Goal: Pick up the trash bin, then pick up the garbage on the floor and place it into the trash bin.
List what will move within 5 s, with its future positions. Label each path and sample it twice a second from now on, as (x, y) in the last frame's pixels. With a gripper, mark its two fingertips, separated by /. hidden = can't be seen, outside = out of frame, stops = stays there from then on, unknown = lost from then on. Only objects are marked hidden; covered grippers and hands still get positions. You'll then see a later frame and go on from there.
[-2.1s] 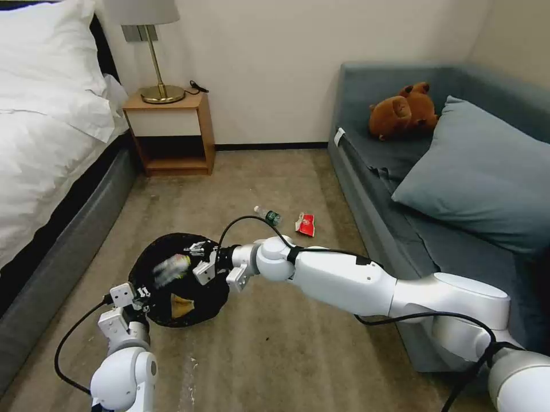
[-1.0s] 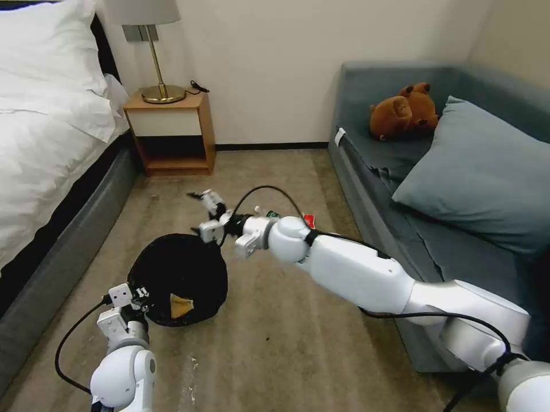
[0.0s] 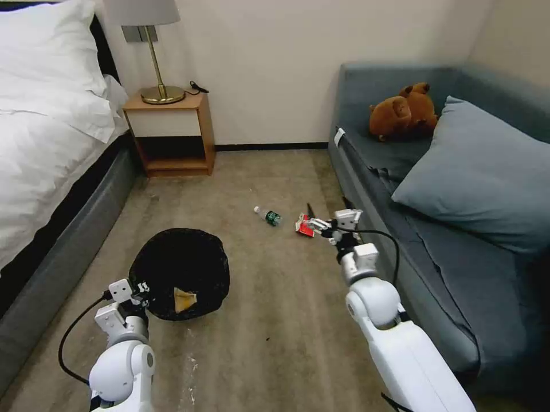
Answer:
crushed red paper cup: (305, 225) (305, 225) (305, 225) (305, 225) (305, 225) (306, 227) (305, 232) (306, 237) (307, 242) (307, 247) (308, 252)
clear water bottle with green label: (268, 216) (268, 216) (268, 216) (268, 216) (268, 217) (268, 219) (267, 223) (267, 227) (267, 232) (267, 237) (267, 242)
robot's right gripper: (347, 200)/(311, 205) (357, 224)/(321, 229) (355, 226)/(320, 231) (354, 227)/(320, 233) (353, 230)/(320, 236) (353, 231)/(319, 238) (351, 232)/(317, 239) stops

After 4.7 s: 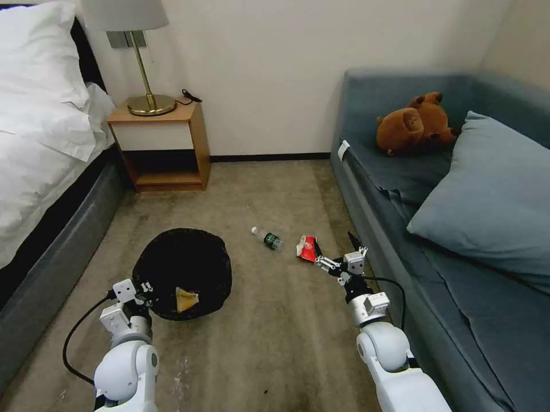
crushed red paper cup: (308, 249) (308, 255) (309, 260) (310, 266) (311, 273) (312, 280) (313, 287) (315, 295) (316, 304) (317, 311) (318, 314)
clear water bottle with green label: (267, 239) (267, 244) (267, 249) (267, 255) (268, 261) (267, 268) (268, 275) (268, 282) (268, 290) (269, 296) (269, 300)

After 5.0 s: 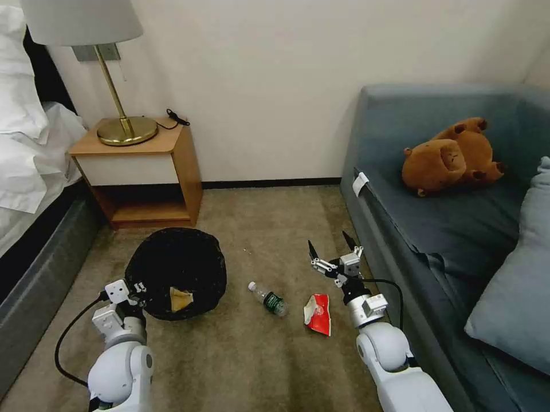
trash bin with black liner: (176, 274) (177, 276) (179, 275) (181, 274) (181, 275) (182, 275) (184, 275) (185, 274) stops
crushed red paper cup: (318, 314) (318, 314) (318, 314) (318, 314) (318, 314) (319, 314) (320, 313) (322, 313) (324, 312) (324, 303) (295, 277)
robot's left gripper: (135, 278)/(136, 278) (136, 280)/(137, 279) (139, 277)/(141, 277) (140, 277)/(141, 277) (142, 278)/(143, 277) (140, 279)/(141, 279) (141, 279)/(142, 278) (145, 276)/(146, 276) (146, 276)/(147, 276) stops
robot's right gripper: (344, 235)/(310, 244) (329, 223)/(296, 233) (328, 258)/(298, 261) (332, 277)/(305, 279) (332, 294)/(305, 295) (334, 302)/(307, 304) (334, 309)/(308, 311) (329, 310)/(315, 311) (324, 310)/(324, 310) (325, 300)/(324, 300) (310, 267)/(309, 267)

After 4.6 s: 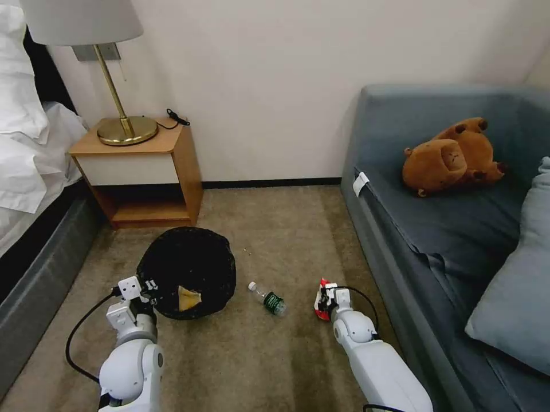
trash bin with black liner: (187, 273) (189, 272) (191, 272) (194, 271) (198, 271) (201, 271) (202, 269) (201, 269) (199, 270) stops
crushed red paper cup: (324, 300) (287, 271) (251, 241) (218, 221) (200, 243) (198, 247) (193, 266) (197, 270) (199, 275) (196, 279) (194, 284)
robot's left gripper: (146, 275)/(147, 275) (150, 274)/(151, 273) (152, 275)/(153, 275) (153, 273)/(154, 273) (159, 272)/(160, 271) (162, 272)/(163, 271) (163, 269)/(164, 269) (160, 272)/(161, 271) (162, 271)/(163, 270) (161, 271)/(162, 270) (155, 272)/(157, 271)
robot's right gripper: (323, 295)/(323, 295) (301, 255)/(300, 255) (259, 213)/(259, 213) (213, 219)/(213, 219) (201, 241)/(201, 241) (207, 243)/(192, 252) (217, 244)/(186, 262) (219, 237)/(189, 257) (222, 242)/(194, 265) (220, 233)/(192, 255) (237, 178)/(208, 197)

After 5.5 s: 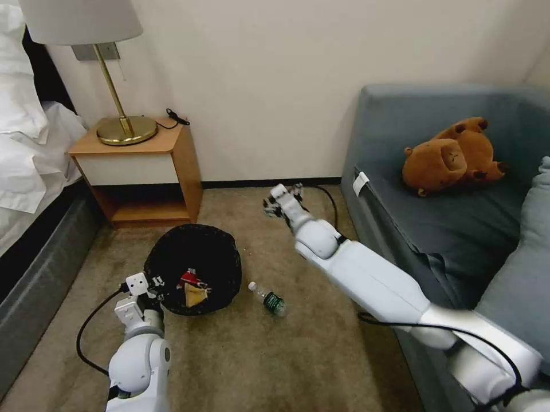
robot's right gripper: (289, 182)/(263, 200) (296, 222)/(272, 239) (279, 244)/(258, 262) (275, 270)/(257, 291) (279, 278)/(262, 299) (268, 284)/(252, 306) (270, 287)/(255, 309) (272, 292)/(257, 314) (274, 296)/(260, 318) (271, 300)/(262, 313) (270, 302)/(267, 306)

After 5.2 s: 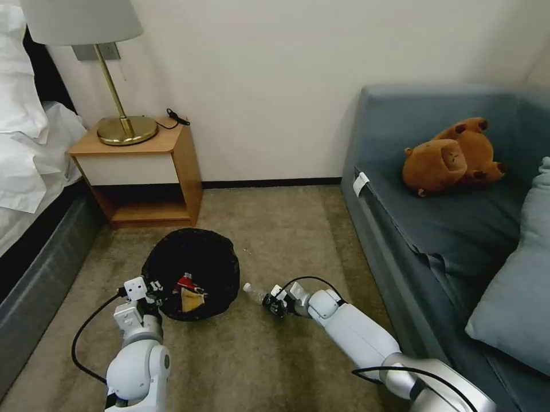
clear water bottle with green label: (266, 300) (273, 281) (278, 255) (271, 234) (246, 222) (217, 222) (208, 236) (200, 249) (195, 257) hidden (211, 267)
robot's left gripper: (150, 276)/(151, 276) (151, 273)/(152, 272) (155, 272)/(156, 271) stops
robot's right gripper: (269, 301)/(266, 305) (275, 283)/(272, 287) (281, 254)/(277, 257) (273, 237)/(268, 239) (247, 224)/(240, 226) (217, 222)/(210, 225) (203, 240)/(196, 243) (201, 250)/(189, 257) (210, 250)/(181, 267) (215, 247)/(183, 266) (228, 220)/(195, 235)

